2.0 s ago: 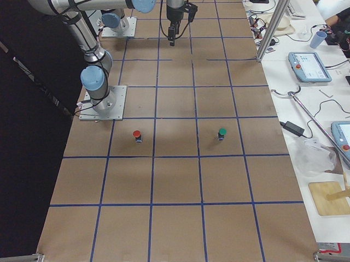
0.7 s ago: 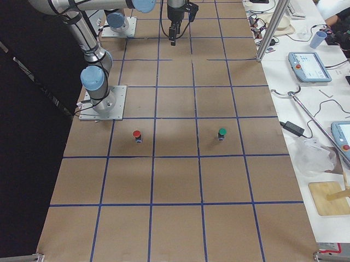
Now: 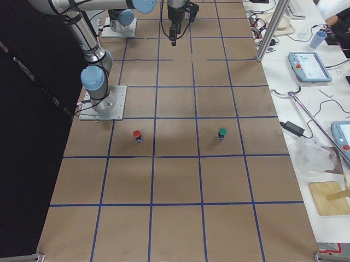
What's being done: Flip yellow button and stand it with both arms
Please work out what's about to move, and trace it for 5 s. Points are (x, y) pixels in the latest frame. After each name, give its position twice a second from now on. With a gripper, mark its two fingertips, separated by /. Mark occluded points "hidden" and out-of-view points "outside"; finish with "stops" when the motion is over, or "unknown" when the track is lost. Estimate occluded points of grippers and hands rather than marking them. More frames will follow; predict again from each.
robot's left gripper: outside outside/(170, 1) outside/(171, 4) (171, 3)/(170, 8) (171, 5)/(170, 9) (171, 3)/(170, 7) (170, 4)/(170, 7) (173, 3)/(172, 5) (175, 1)/(175, 2) (182, 2)/(181, 2) (186, 2)/(186, 0)
robot's right gripper: (178, 34)/(174, 45) (178, 35)/(174, 45) (178, 34)/(174, 45) (178, 33)/(173, 44) (177, 34)/(173, 45) (178, 34)/(173, 45) (179, 36)/(174, 47) (179, 37)/(174, 47) (179, 36)/(174, 47) (183, 31)/(173, 43) (187, 23)/(172, 32)

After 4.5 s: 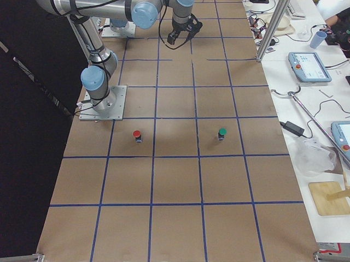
robot's left gripper: (181, 2)/(180, 2) (186, 3)/(186, 0) outside outside outside stops
robot's right gripper: (183, 31)/(173, 44) (187, 24)/(172, 32) (190, 14)/(173, 19) (194, 5)/(176, 6) outside outside outside outside outside outside outside

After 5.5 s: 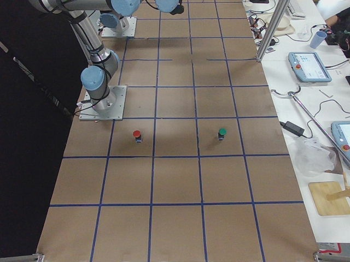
yellow push button: hidden hidden hidden hidden (165, 56) (170, 76) (176, 100) (181, 121) (184, 130) (183, 132) (182, 134)
robot's left gripper: outside outside outside outside outside (196, 2)/outside (196, 1)/outside outside outside outside outside
robot's right gripper: outside outside outside (176, 14)/(169, 17) (166, 42)/(162, 48) (171, 71)/(170, 77) (175, 97)/(174, 104) (182, 116)/(182, 123) (183, 125)/(183, 131) (183, 127)/(183, 134) (181, 128)/(181, 134)

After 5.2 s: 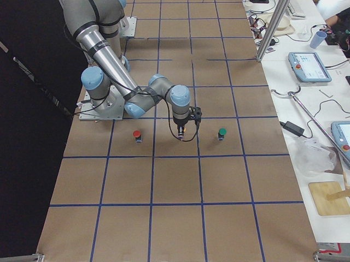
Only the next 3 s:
robot's right gripper: (181, 128)/(181, 134) (181, 127)/(181, 135) (180, 126)/(180, 136) (177, 119)/(176, 134) (173, 93)/(170, 107) (176, 60)/(173, 72) (172, 35)/(169, 46)

